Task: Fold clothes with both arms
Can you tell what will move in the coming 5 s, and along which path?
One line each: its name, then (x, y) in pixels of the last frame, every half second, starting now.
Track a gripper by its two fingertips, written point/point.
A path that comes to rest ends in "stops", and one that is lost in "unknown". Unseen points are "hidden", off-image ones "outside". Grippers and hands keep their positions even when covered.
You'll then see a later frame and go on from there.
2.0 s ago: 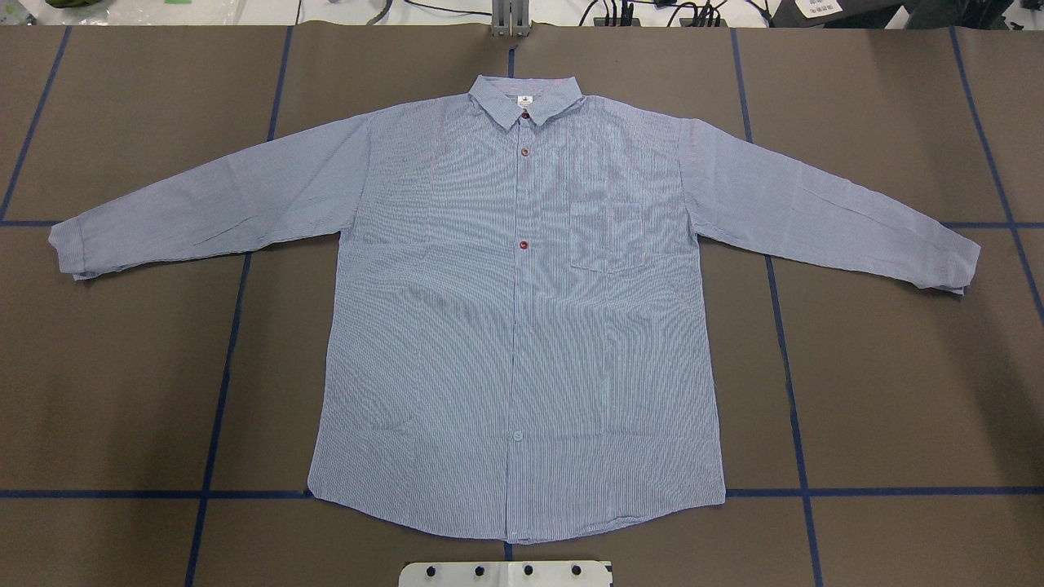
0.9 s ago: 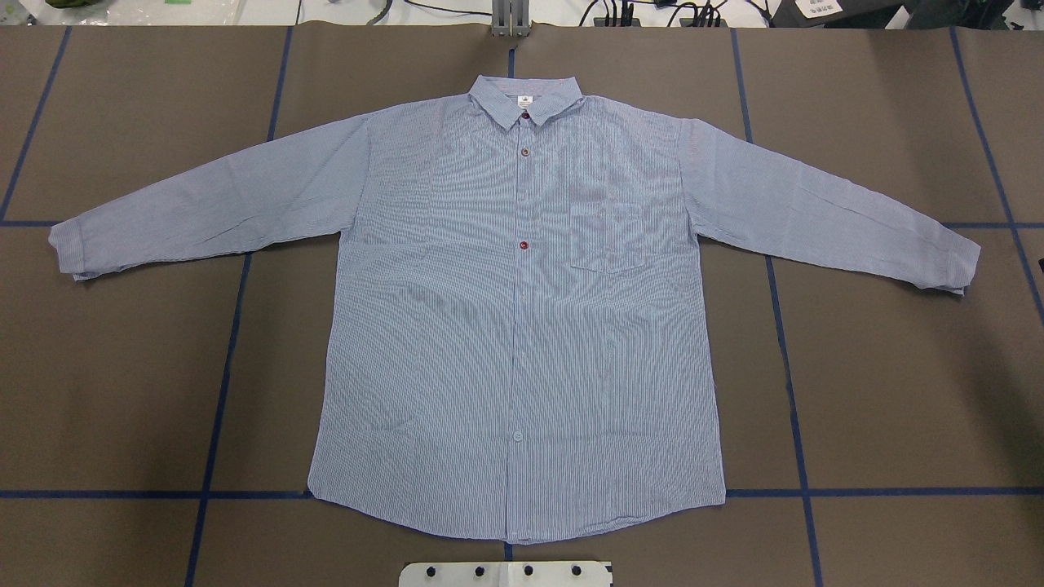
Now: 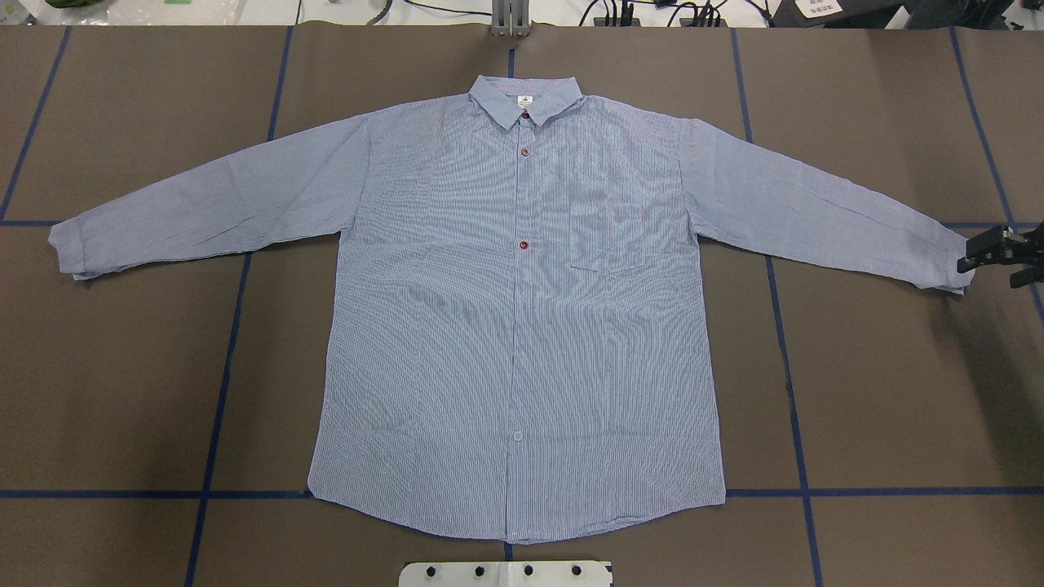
blue striped shirt: (516, 298) (516, 298) (516, 298) (515, 298) (512, 298) (502, 300) (486, 302) stops
robot's right gripper: (961, 268)/(1012, 282) (948, 274)/(994, 289) (950, 280)/(985, 292) (965, 288)/(965, 288) (932, 248)/(932, 248) (798, 164)/(798, 164) (581, 144)/(582, 144) (458, 150)/(459, 150) (436, 160)/(436, 160) (412, 169)/(412, 169) (380, 171)/(416, 188)

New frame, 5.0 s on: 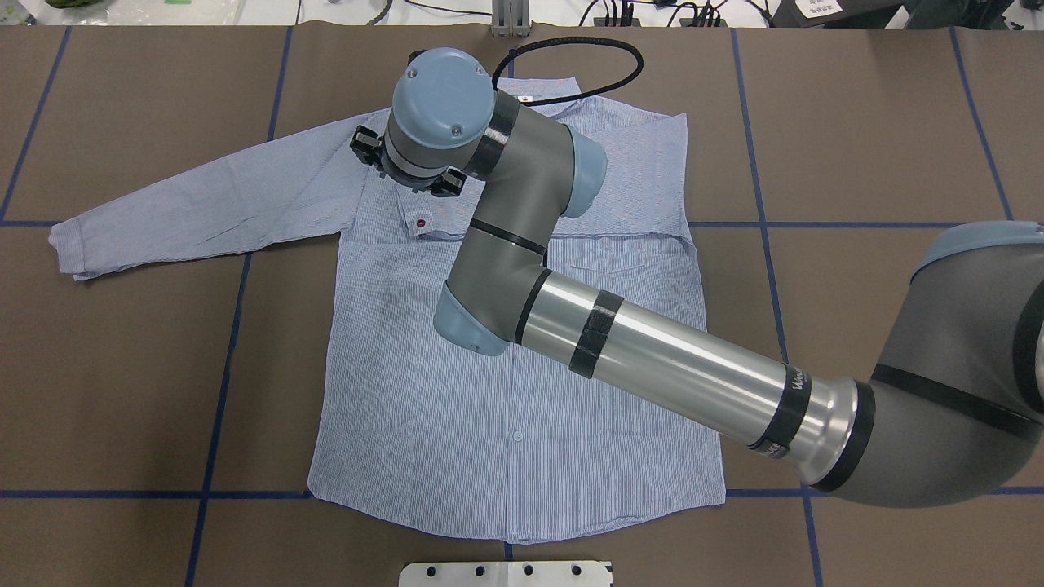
blue striped shirt: (481, 303) (481, 303) (481, 303) (481, 303) (481, 303) (481, 303) (483, 303) (488, 304) (500, 308) (515, 314) (518, 316)
robot's left gripper: outside outside (10, 245)/(56, 235) (39, 250)/(77, 241) (53, 252)/(75, 247) (56, 257)/(75, 253) (70, 257)/(71, 257) (137, 208)/(137, 208) (303, 165)/(303, 165) (465, 167)/(465, 167) (559, 179)/(560, 179)
robot's right gripper: (379, 170)/(417, 188) (407, 151)/(463, 184) (480, 155)/(534, 189) (496, 161)/(549, 195) (499, 161)/(553, 195) (499, 161)/(553, 195) (514, 150)/(568, 186) (612, 113)/(665, 154) (731, 98)/(785, 135) (791, 108)/(847, 140) (799, 112)/(856, 144)

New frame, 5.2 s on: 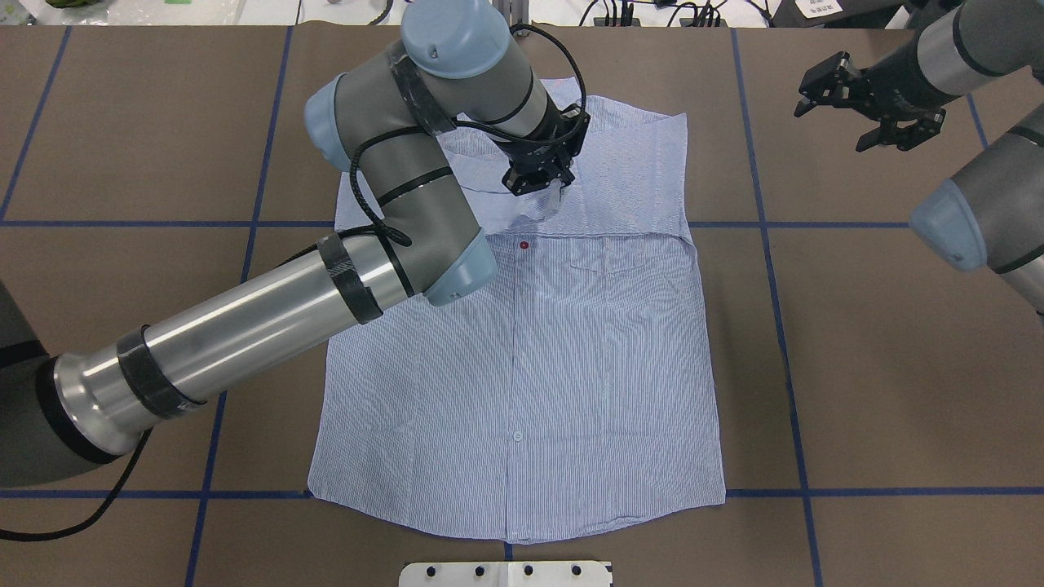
robot's left gripper: (577, 184)/(578, 183) (593, 202)/(594, 202) (609, 204)/(611, 201) (613, 217)/(635, 191) (551, 244)/(586, 208) (444, 280)/(481, 263) (365, 299)/(418, 283) (348, 297)/(400, 280) stops
robot's right gripper: (802, 114)/(859, 145) (809, 119)/(866, 151) (817, 127)/(874, 157) (819, 136)/(877, 166) (770, 223)/(828, 259) (720, 382)/(778, 424) (704, 470)/(752, 514) (703, 477)/(743, 520) (704, 480)/(742, 520) (702, 483)/(738, 522) (704, 485)/(734, 517)

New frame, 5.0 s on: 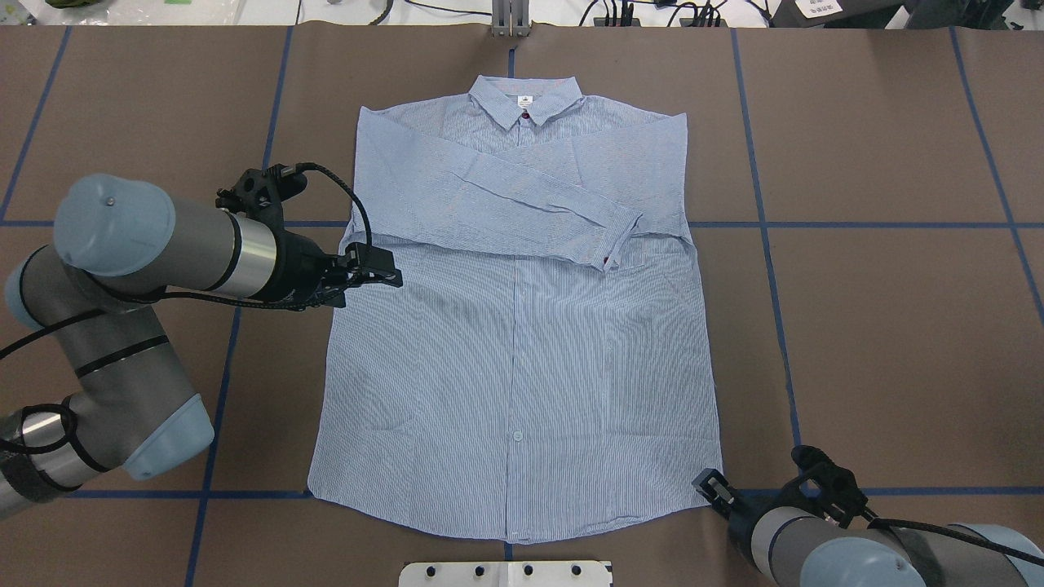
robot's left gripper: (347, 299)/(399, 281) (348, 299)/(400, 280) (348, 299)/(399, 279) (335, 305)/(387, 280) (326, 390)/(379, 365) (291, 443)/(343, 419) (293, 472)/(341, 449) (298, 484)/(340, 465) (306, 487)/(334, 474) (320, 480)/(320, 480) (315, 485)/(316, 484)
robot's right gripper: (704, 485)/(734, 517) (712, 491)/(725, 504) (718, 493)/(718, 493) (716, 485)/(716, 486) (718, 485)/(718, 485) (720, 485)/(720, 485) stops

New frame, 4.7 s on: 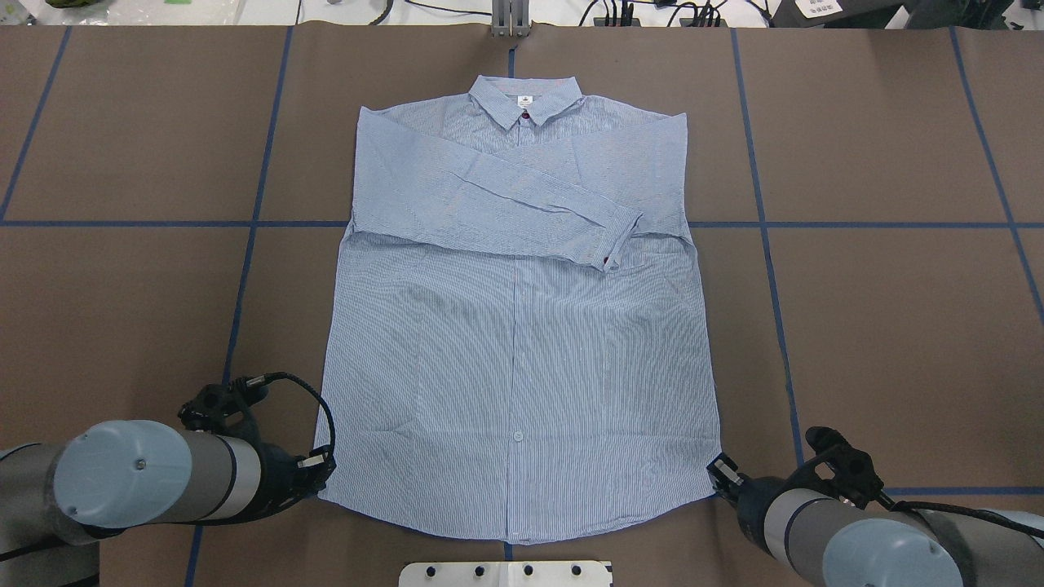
blue striped shirt: (519, 316) (520, 318) (520, 292) (518, 259) (518, 234) (519, 220) (518, 210) (516, 202) (514, 193) stops
robot's left gripper: (320, 481)/(320, 481) (313, 485)/(313, 485) (316, 392)/(316, 392) (289, 329)/(290, 328) (299, 294)/(299, 293) (313, 223)/(313, 223) (328, 180)/(328, 180) (337, 134)/(337, 134) (347, 115)/(348, 115) (354, 112)/(355, 112) (342, 114)/(361, 101)
robot's right gripper: (720, 484)/(721, 484) (735, 473)/(735, 474) (745, 394)/(745, 395) (745, 330)/(745, 330) (739, 287)/(739, 288) (724, 207)/(724, 208) (717, 145)/(717, 145) (712, 129)/(712, 129) (698, 123)/(698, 123) (690, 114)/(690, 114) (677, 81)/(687, 105)

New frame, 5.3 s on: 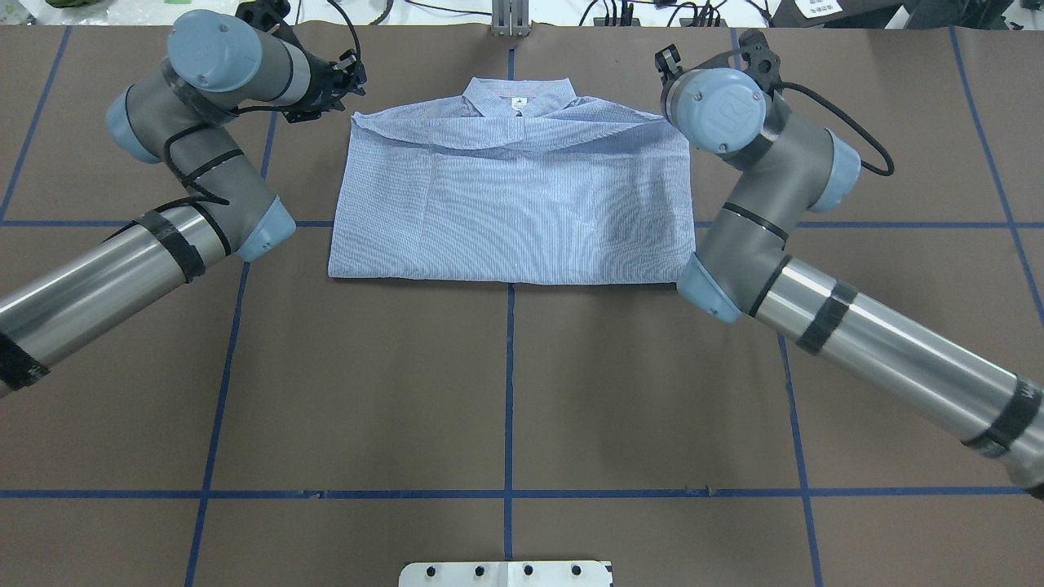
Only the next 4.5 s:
blue striped shirt: (514, 191) (514, 191) (514, 191) (514, 191) (514, 191) (524, 200) (569, 277) (596, 345) (609, 392) (617, 419)
robot's left gripper: (341, 107)/(360, 93) (330, 108)/(349, 94) (327, 109)/(346, 95) (327, 108)/(346, 94) (326, 109)/(345, 95) (326, 109)/(345, 94) (330, 121)/(349, 107) (330, 177)/(348, 160) (346, 290)/(368, 267) (388, 353)/(413, 327)
robot's right gripper: (670, 82)/(682, 110) (663, 195)/(683, 226) (670, 250)/(692, 281) (677, 256)/(697, 286) (684, 258)/(694, 274) (688, 271)/(688, 271) (700, 394)/(701, 395) outside (687, 529)/(735, 575) (686, 289)/(735, 345)

